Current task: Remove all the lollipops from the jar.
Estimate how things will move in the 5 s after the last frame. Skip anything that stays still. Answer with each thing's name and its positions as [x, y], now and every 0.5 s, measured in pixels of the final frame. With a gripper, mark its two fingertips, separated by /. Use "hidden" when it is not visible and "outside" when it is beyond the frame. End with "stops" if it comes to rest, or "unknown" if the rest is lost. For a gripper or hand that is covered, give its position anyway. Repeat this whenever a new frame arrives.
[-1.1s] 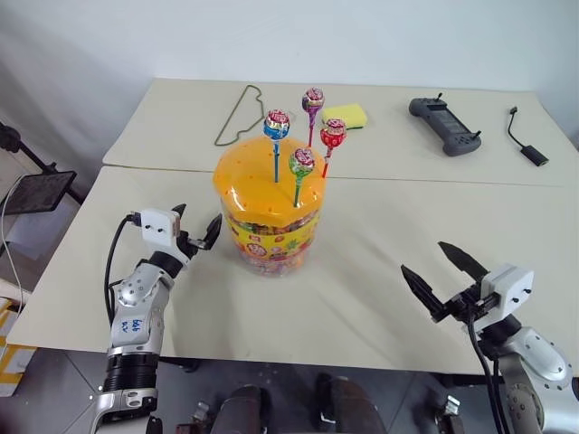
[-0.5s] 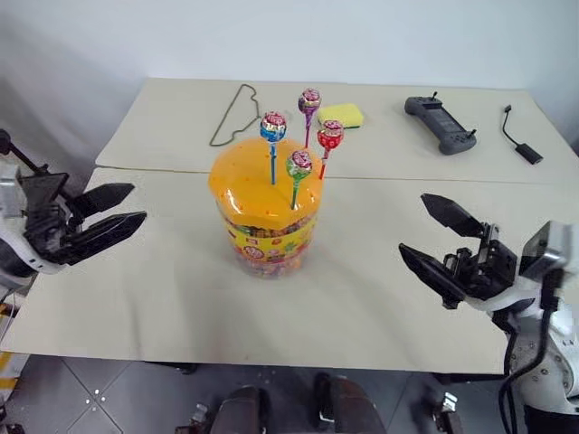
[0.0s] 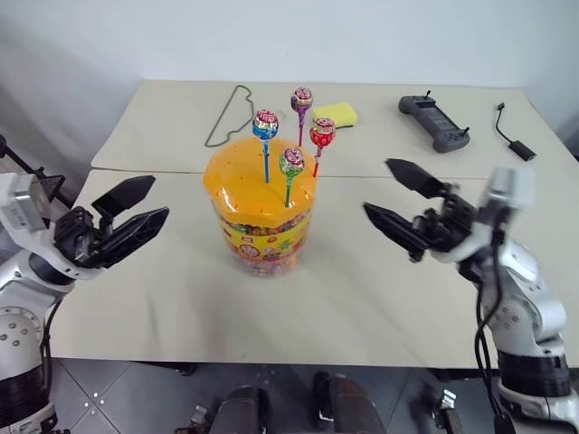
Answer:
red lollipop: [321, 142] [325, 140] [372, 158] [446, 218] [433, 263] [408, 258] [407, 258] stops
green lollipop: [290, 171] [294, 171] [300, 172] [298, 173] [284, 172] [289, 173] [303, 160] [359, 164] [441, 221] [476, 242] hidden
purple lollipop: [301, 110] [304, 110] [310, 111] [306, 111] [292, 110] [297, 109] [296, 109] [294, 109] [286, 109] stops
blue lollipop: [265, 137] [268, 137] [274, 138] [272, 139] [257, 138] [260, 139] [261, 140] [260, 140] [249, 139] stops
left gripper: [155, 177]/[169, 209] [170, 164]/[183, 197] [185, 174]/[193, 219] [203, 200]/[205, 260] [192, 192]/[197, 244] [178, 184]/[184, 226] [186, 189]/[191, 232] [186, 188]/[191, 236] [189, 194]/[196, 247] [169, 179]/[181, 223] [165, 164]/[177, 201]
right gripper: [385, 161]/[364, 203] [333, 155]/[324, 179] [361, 171]/[359, 177] [447, 220]/[442, 227] [417, 225]/[411, 245] [320, 181]/[318, 212] [285, 175]/[284, 197] [338, 177]/[335, 185] [427, 215]/[418, 229] [389, 145]/[379, 164] [298, 112]/[291, 125]

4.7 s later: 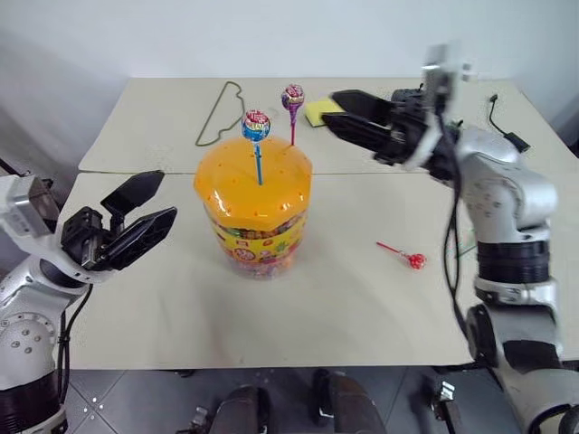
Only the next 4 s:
red lollipop: [407, 257] [402, 255] [410, 258] [403, 255] [399, 254] [399, 255] [399, 255] [394, 252] [392, 250]
green lollipop: [479, 244] hidden [488, 247] [475, 242] hidden hidden [472, 241] [462, 235] [461, 234]
purple lollipop: [292, 108] [286, 111] [400, 174] [449, 230] [441, 240] hidden hidden [428, 231] [425, 230]
blue lollipop: [257, 138] [250, 140] [258, 142] [246, 143] [243, 142] [244, 145] [310, 151] [468, 228] [494, 260]
left gripper: [164, 173]/[176, 209] [166, 158]/[177, 195] [185, 203]/[190, 253] [191, 210]/[196, 266] [154, 195]/[165, 237] [131, 189]/[145, 221] [155, 198]/[167, 241] [194, 227]/[198, 285] [180, 217]/[188, 268]
right gripper: [330, 95]/[320, 117] [276, 124]/[272, 131] [395, 183]/[392, 187] [447, 219]/[443, 229] [354, 189]/[351, 210] [261, 167]/[261, 183] [304, 173]/[303, 178] [470, 234]/[470, 238] [495, 223]/[473, 256]

